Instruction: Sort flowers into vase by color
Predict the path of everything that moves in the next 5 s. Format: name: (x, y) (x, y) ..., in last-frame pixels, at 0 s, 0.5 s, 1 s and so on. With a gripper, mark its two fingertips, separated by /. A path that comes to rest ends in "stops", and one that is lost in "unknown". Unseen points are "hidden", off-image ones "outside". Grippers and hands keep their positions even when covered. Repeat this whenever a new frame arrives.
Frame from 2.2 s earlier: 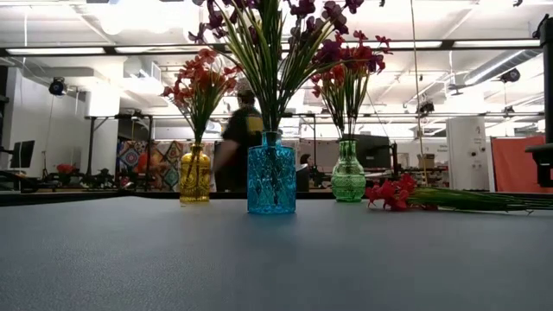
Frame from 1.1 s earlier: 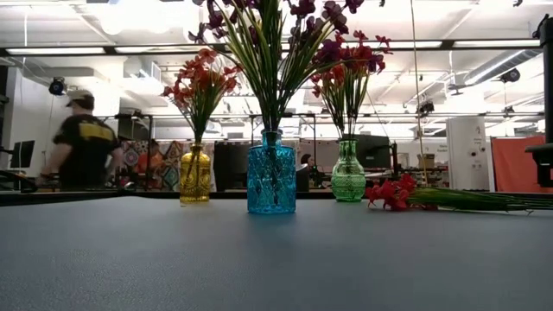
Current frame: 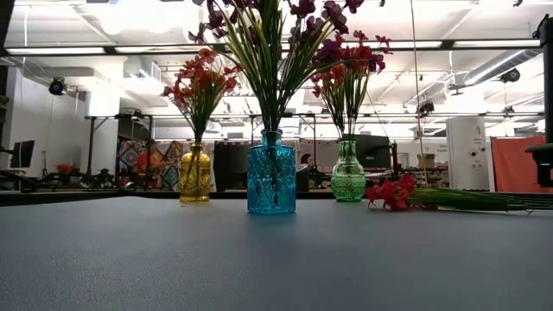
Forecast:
orange flower bunch: hidden hidden hidden hidden hidden (192, 25) (193, 44) (192, 55) (194, 65) (196, 74) (196, 80)
robot's left gripper: outside outside outside outside outside (205, 31)/(205, 31) (208, 52)/(208, 52) (206, 64)/(206, 64) (205, 74)/(205, 74) (207, 86)/(207, 86) (208, 93)/(208, 93)

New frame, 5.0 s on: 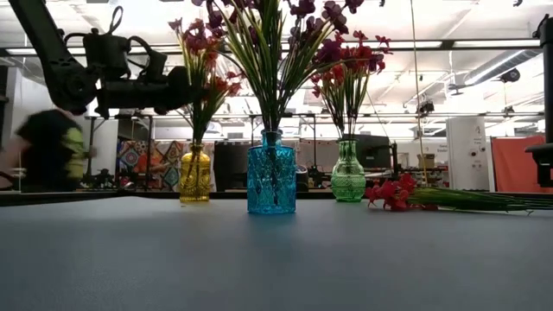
orange flower bunch: (196, 80) (195, 86) (194, 91) (193, 96) (188, 97) (182, 98) stops
robot's left gripper: (208, 93)/(208, 93) (209, 107)/(209, 107) (203, 119)/(203, 119) (203, 118)/(205, 117) (201, 121)/(206, 118) (196, 123)/(203, 119) (191, 122)/(197, 117) (185, 122)/(192, 116) (168, 143)/(177, 132) (143, 153)/(155, 138) (138, 140)/(150, 120)
robot's right gripper: outside outside outside outside outside outside outside outside outside outside (448, 67)/(460, 74)

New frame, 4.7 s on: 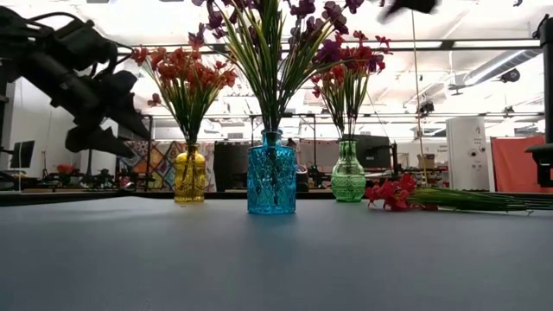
red flower bunch: (448, 197) (448, 197) (446, 197) (445, 197) (442, 176) (427, 114) (400, 43) (382, 22) (362, 9) (354, 17) (347, 24)
robot's left gripper: (134, 155)/(148, 139) (144, 127)/(154, 105) (147, 108)/(156, 84) (151, 116)/(162, 97) (152, 126)/(165, 109) (152, 129)/(165, 112) (153, 130)/(166, 115) (153, 132)/(166, 118) (165, 114)/(176, 97) stops
robot's right gripper: (366, 1)/(374, 19) (473, 102)/(484, 109) (472, 168)/(487, 172) (472, 209)/(480, 206) (474, 207)/(474, 207) (427, 117)/(427, 117) (394, 33)/(395, 34) outside (357, 6)/(357, 6) (348, 20)/(349, 20) (342, 27)/(343, 27)

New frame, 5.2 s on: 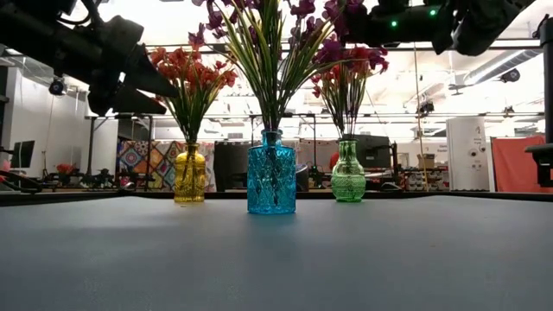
red flower bunch: (344, 27) (341, 30) (340, 32) (340, 34) (340, 35) (340, 35) (340, 49) (340, 62) (341, 73) (342, 82) (343, 86)
robot's left gripper: (166, 110)/(177, 96) (166, 111)/(177, 97) (166, 111)/(177, 97) (166, 111)/(177, 97) (166, 111)/(177, 97) (166, 111)/(177, 98) (166, 112)/(176, 98) (166, 112)/(176, 98) (166, 112)/(176, 98) (166, 111)/(176, 99) (148, 112)/(140, 79)
robot's right gripper: (338, 30)/(338, 30) (336, 34)/(337, 34) (335, 39)/(335, 39) (337, 44)/(337, 44) (336, 46)/(337, 46) (336, 47)/(339, 48) (336, 53)/(343, 53) (334, 62)/(346, 62) (338, 74)/(354, 75) (355, 91)/(373, 91) (380, 48)/(387, 61)

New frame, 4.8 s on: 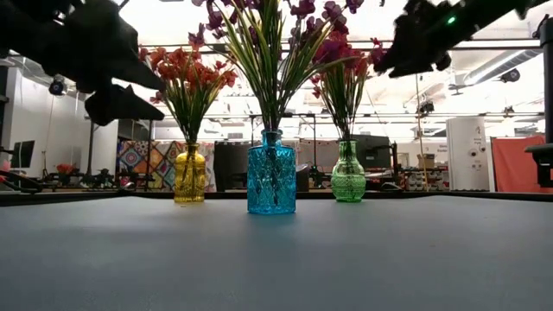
robot's left gripper: (164, 117)/(166, 95) (99, 79)/(62, 38) (85, 72)/(39, 49) (123, 32)/(92, 13) (119, 86)/(69, 75) (128, 85)/(89, 74) (130, 85)/(90, 76) (130, 95)/(90, 87) (130, 101)/(90, 95) (130, 106)/(89, 102) (129, 109)/(89, 106)
robot's right gripper: (374, 72)/(389, 77) (399, 33)/(397, 52) (422, 25)/(407, 48) (441, 15)/(419, 39) (457, 23)/(429, 43) (452, 21)/(429, 39) (453, 53)/(428, 72) (434, 85)/(422, 108) (431, 90)/(420, 109) stops

